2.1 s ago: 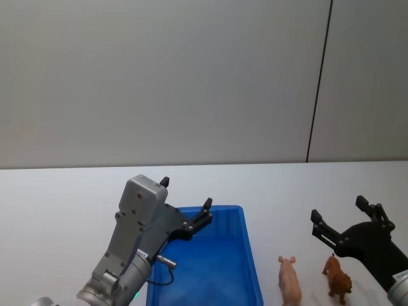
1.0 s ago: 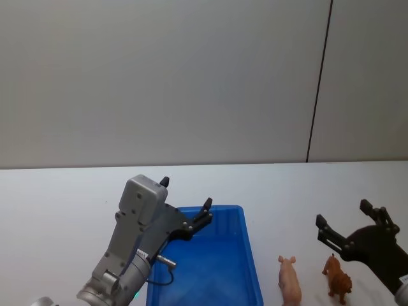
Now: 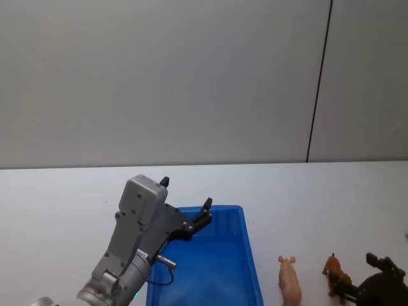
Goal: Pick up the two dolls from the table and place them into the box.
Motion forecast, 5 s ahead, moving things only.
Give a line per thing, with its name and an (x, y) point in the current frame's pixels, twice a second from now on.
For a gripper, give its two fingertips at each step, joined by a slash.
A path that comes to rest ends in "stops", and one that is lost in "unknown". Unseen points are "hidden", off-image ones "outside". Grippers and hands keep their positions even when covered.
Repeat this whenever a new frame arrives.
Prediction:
brown toy lion: (337, 279) (338, 277) (333, 260) (326, 239) (283, 231) (226, 276) (221, 285) (216, 294) (214, 297) stops
pink toy pig: (289, 282) (289, 282) (289, 282) (289, 282) (289, 282) (289, 282) (289, 282) (289, 282) (289, 282) (290, 281) (289, 270)
robot's right gripper: (331, 276)/(366, 258) (329, 283)/(355, 270) (332, 276)/(347, 269) (320, 248)/(335, 239) (279, 231)/(292, 220) (236, 243)/(256, 226) (237, 247)/(265, 221) (264, 255)/(293, 231) (277, 281)/(307, 257) (279, 291)/(303, 273) (284, 287)/(296, 279)

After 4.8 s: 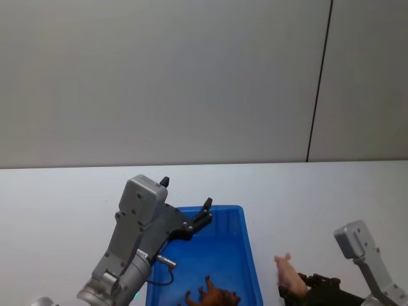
pink toy pig: (290, 278) (288, 259) (274, 239) (239, 236) (198, 257) (182, 266) stops
robot's left gripper: (166, 179)/(206, 199) (166, 179)/(206, 199) (166, 179)/(206, 199) (166, 179)/(206, 199) (166, 179)/(206, 199) (166, 179)/(206, 199) (160, 182)/(201, 202) (123, 213)/(165, 231) (93, 253)/(137, 270) (87, 282)/(129, 298) (88, 298)/outside
robot's right gripper: (280, 290)/(297, 278) (286, 277)/(298, 270) (273, 249)/(285, 240) (237, 240)/(251, 228) (219, 243)/(246, 219) (249, 244)/(276, 218) (269, 247)/(296, 221) (274, 248)/(302, 221) stops

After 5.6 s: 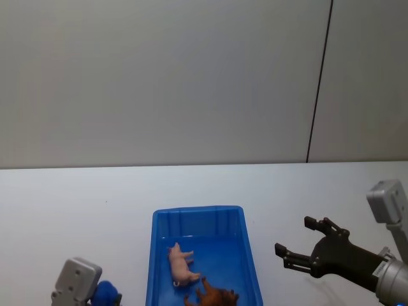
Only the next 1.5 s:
round blue toy: (104, 295) (121, 256) (170, 238) (219, 254)
robot's left gripper: (94, 289)/(115, 297) (111, 245)/(128, 253) (160, 215)/(183, 229) (185, 197)/(220, 224)

